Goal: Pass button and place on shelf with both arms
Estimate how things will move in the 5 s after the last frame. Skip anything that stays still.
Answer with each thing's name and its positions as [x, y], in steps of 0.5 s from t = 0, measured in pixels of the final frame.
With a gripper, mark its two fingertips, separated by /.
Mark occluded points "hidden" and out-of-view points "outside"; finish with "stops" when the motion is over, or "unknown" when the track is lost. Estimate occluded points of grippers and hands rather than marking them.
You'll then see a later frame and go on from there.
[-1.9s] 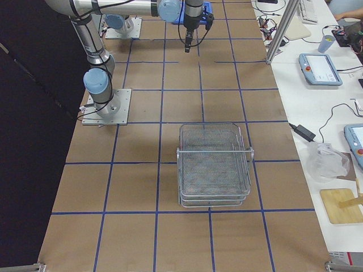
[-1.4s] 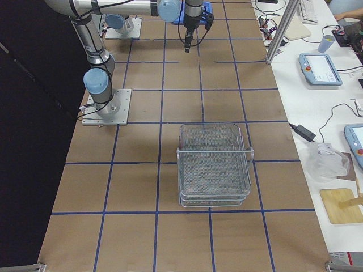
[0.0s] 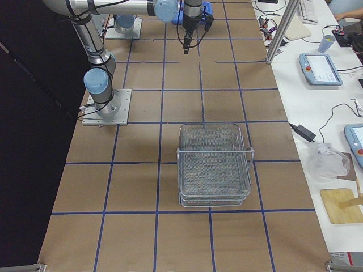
robot's left gripper: [196, 3]/[185, 4] [197, 10]/[186, 10] [196, 13]/[185, 12] [193, 14]/[182, 13] [190, 14]/[186, 14] [195, 11]/[191, 10] [202, 14]/[197, 14] [202, 18]/[197, 18] [201, 19]/[195, 19] stops
robot's right gripper: [189, 43]/[186, 54] [189, 43]/[186, 54] [189, 43]/[186, 54] [189, 43]/[186, 54] [189, 43]/[186, 54] [190, 42]/[187, 53] [190, 41]/[188, 52] [190, 37]/[194, 51] [188, 35]/[201, 46] [186, 36]/[203, 42] [184, 32]/[201, 37]

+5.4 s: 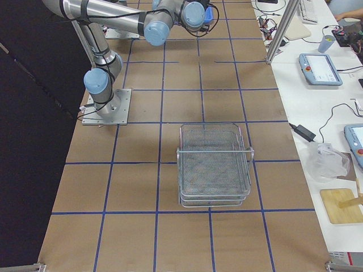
red push button: hidden hidden hidden hidden hidden hidden hidden [192, 24] [196, 32] [202, 44] [214, 75]
robot's left gripper: [199, 19]/[193, 19] [199, 19]/[193, 19] [195, 18]/[189, 17] [193, 17]/[187, 17] [193, 17]/[187, 16] [193, 17]/[187, 16] [196, 16]/[185, 15] [203, 13]/[186, 12] [206, 13]/[191, 13] [206, 11]/[195, 13] outside/[195, 4]
robot's right gripper: [185, 26]/[202, 30] [185, 21]/[202, 25] [185, 20]/[202, 23] [185, 20]/[202, 23] [185, 21]/[200, 24] [188, 21]/[197, 22] [189, 23]/[196, 24] [189, 24]/[195, 25] [191, 28]/[197, 29] [200, 44]/[206, 46] [212, 75]/[217, 78]

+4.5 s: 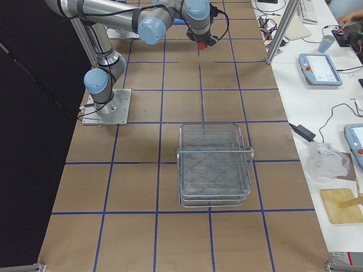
red push button: [202, 43] [214, 74] [214, 93] [213, 110] [212, 125] [211, 127] [210, 130] stops
robot's left gripper: [206, 11]/[195, 13] outside/[195, 4] outside outside stops
robot's right gripper: [200, 43]/[206, 45] [211, 74]/[217, 77] [212, 98]/[217, 102] [210, 114]/[213, 120] [213, 127]/[215, 133] [212, 129]/[213, 135] [210, 128]/[211, 136] [206, 122]/[209, 138] [197, 99]/[198, 114] [194, 65]/[191, 78] [187, 40]/[184, 51]

